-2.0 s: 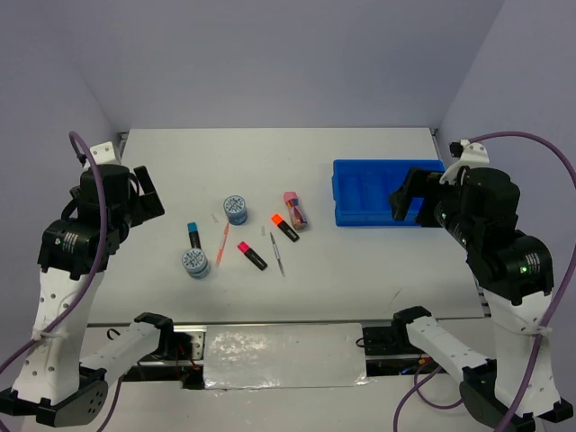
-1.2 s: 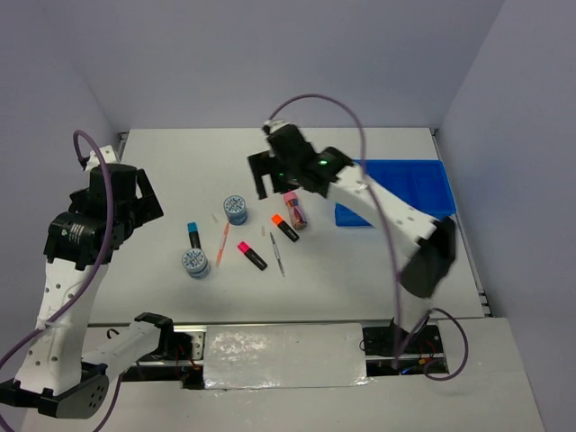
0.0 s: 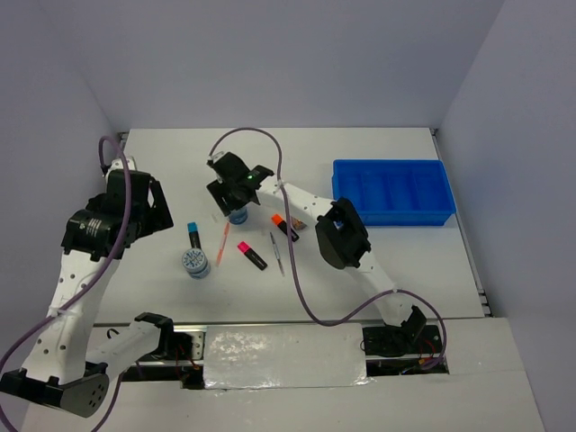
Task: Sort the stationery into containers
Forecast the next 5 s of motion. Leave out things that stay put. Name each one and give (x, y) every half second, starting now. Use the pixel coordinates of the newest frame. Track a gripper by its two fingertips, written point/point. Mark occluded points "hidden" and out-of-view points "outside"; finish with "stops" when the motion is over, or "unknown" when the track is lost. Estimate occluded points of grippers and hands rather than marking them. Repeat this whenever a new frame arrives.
blue jar with patterned lid: (237, 210) (270, 189) (340, 155) (354, 168) (351, 173) (350, 170) (350, 177) hidden hidden (350, 180) (350, 180)
blue jar with patterned lid: (196, 263) (196, 263) (196, 263) (196, 263) (196, 263) (196, 263) (196, 263) (196, 263) (196, 263) (206, 255) (258, 226)
robot's left gripper: (124, 228)/(161, 217) (131, 221)/(167, 212) (146, 215)/(181, 207) (147, 214)/(181, 207) (147, 217)/(182, 209) (151, 222)/(185, 215) (155, 221)/(188, 215) (132, 221)/(166, 204) (97, 229)/(131, 206) (109, 231)/(145, 213) (131, 224)/(166, 210)
robot's right gripper: (226, 210)/(242, 200) (237, 168)/(257, 160) (353, 122)/(376, 124) (345, 163)/(365, 164) (342, 167)/(362, 169) (342, 163)/(362, 165) (338, 162)/(365, 164) (265, 181)/(293, 172) (180, 270)/(200, 247) (192, 270)/(206, 253) (275, 160)/(297, 156)

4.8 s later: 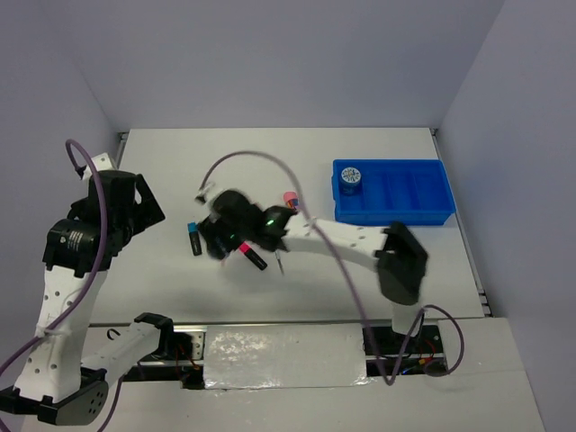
blue jar with patterned lid: (222, 244) (342, 184) (353, 195) (352, 203) hidden hidden hidden hidden (352, 203) (352, 203) hidden
thin orange pen: (222, 244) (222, 244) (222, 244) (222, 244) (222, 244) (222, 244) (222, 244) (218, 246) (196, 229) (185, 229) (184, 231)
robot's left gripper: (117, 225)/(153, 209) (153, 221)/(186, 210) (160, 219)/(192, 209) (163, 224)/(195, 215) (179, 237)/(209, 230) (204, 243)/(226, 241) (213, 245)/(224, 245) (218, 248)/(220, 247) (199, 226)/(200, 225) (184, 227)/(185, 227) (184, 231)/(186, 230)
robot's right gripper: (211, 245)/(228, 230) (345, 166)/(368, 167) (344, 194)/(366, 195) (342, 193)/(368, 194) (339, 183)/(368, 185) (302, 198)/(329, 195) (299, 203)/(326, 199) (293, 204)/(322, 200) (248, 217)/(270, 214) (254, 227)/(271, 224) (255, 228)/(265, 226)

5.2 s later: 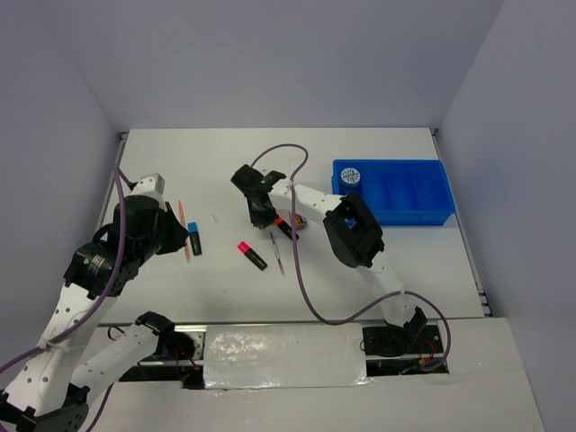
thin orange pen: (184, 231) (185, 233) (185, 233) (186, 233) (193, 235) (238, 233) (254, 228) (258, 224) (259, 222) stops
small clear pen cap: (263, 230) (263, 230) (265, 230) (266, 232) (268, 223) (280, 160) (268, 173) (264, 176) stops
robot's left gripper: (184, 231)/(186, 231) (185, 232)/(187, 232) (185, 232)/(187, 232) (186, 233)/(188, 233) (188, 235)/(190, 234) (241, 232)/(242, 233) (255, 230)/(255, 230) (259, 225)/(259, 226) (259, 223)/(260, 223) stops
robot's right gripper: (261, 227)/(264, 226) (260, 228)/(267, 226) (263, 228)/(267, 227) (265, 231)/(269, 230) (265, 230)/(265, 230) (295, 153)/(295, 153) (270, 166)/(270, 166) (265, 170)/(265, 170) stops

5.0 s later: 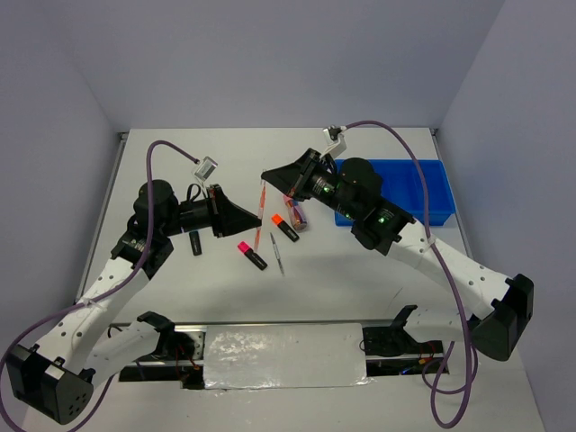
thin orange pen: (260, 218) (260, 218) (259, 218) (259, 217) (260, 213) (263, 204) (260, 196) (260, 196) (262, 198) (263, 205) (262, 204)
robot's left gripper: (260, 220)/(261, 221) (260, 220)/(261, 221) (260, 220)/(260, 220) (260, 219)/(261, 219) (260, 212)/(261, 212) (263, 205)/(263, 205) (261, 201)/(261, 202) (261, 202)/(264, 208) (267, 199)/(268, 201) (267, 213)/(267, 214) (266, 211)/(267, 213)
robot's right gripper: (264, 173)/(264, 173) (266, 172)/(266, 172) (266, 172)/(266, 172) (264, 174)/(264, 174) (264, 178)/(264, 178) (260, 173)/(262, 173) (254, 188)/(255, 187) (253, 189)/(255, 188) (253, 185)/(256, 184) (268, 163)/(279, 160) (266, 167)/(274, 164)

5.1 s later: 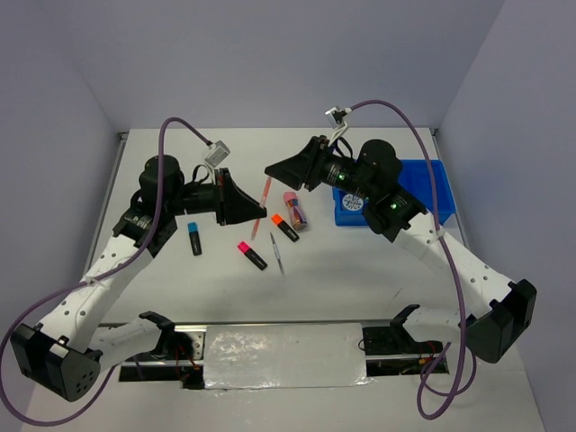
thin orange pen: (262, 204) (263, 203) (259, 202) (249, 198) (243, 195) (243, 199) (244, 200) (243, 197) (277, 189) (369, 174) (379, 188)
small clear pen cap: (269, 175) (270, 175) (266, 175) (260, 171) (252, 166) (246, 170) (242, 172) (242, 169) (243, 166) hidden hidden
robot's left gripper: (266, 210)/(267, 212) (267, 208)/(268, 210) (265, 204)/(266, 205) (253, 199)/(253, 200) (248, 194)/(248, 196) (250, 204)/(251, 205) (248, 205)/(249, 206) (249, 201)/(250, 203) (244, 194)/(256, 206) (211, 206)/(237, 207) (208, 214)/(235, 213)
robot's right gripper: (266, 168)/(273, 165) (265, 171)/(265, 171) (262, 171)/(262, 171) (255, 171)/(255, 171) (242, 167)/(242, 167) (237, 186)/(243, 182) (243, 184)/(253, 178) (235, 189)/(241, 185) (254, 173)/(255, 173) (379, 169)/(381, 169) (379, 181)/(381, 181)

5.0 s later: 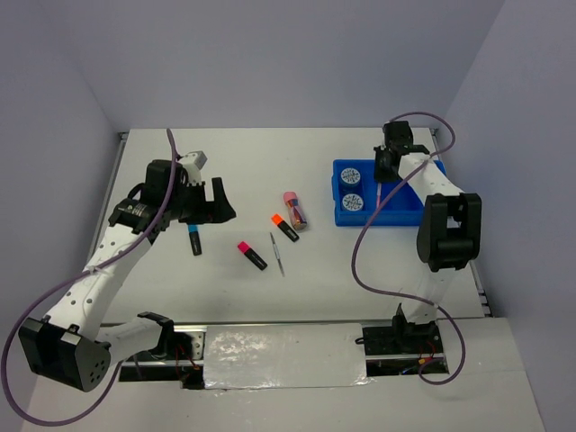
thin grey-blue pen: (277, 254) (277, 254) (277, 254) (277, 254) (279, 254) (283, 256) (276, 231) (276, 236) (275, 241) (271, 243) (261, 233)
small clear pen cap: hidden hidden hidden (214, 218) (214, 218) (214, 218) (214, 218) (217, 218) (220, 218) (233, 201) (247, 173)
robot's left gripper: (208, 214)/(235, 213) (217, 216)/(244, 212) (204, 220)/(233, 210) (183, 210)/(211, 198) (181, 211)/(210, 200) (187, 217)/(214, 205) (201, 218)/(221, 208) (207, 220)/(218, 214) (215, 217)/(215, 217) (240, 181)/(240, 181) (248, 169)/(248, 169)
robot's right gripper: (379, 181)/(381, 181) (368, 176)/(387, 179) (298, 200)/(316, 198) (267, 244)/(281, 240) (274, 252)/(281, 250) (282, 249)/(282, 249) (275, 229)/(275, 229) (276, 233)/(276, 233) (272, 232)/(272, 232) (271, 246)/(271, 246) (259, 229)/(259, 229)

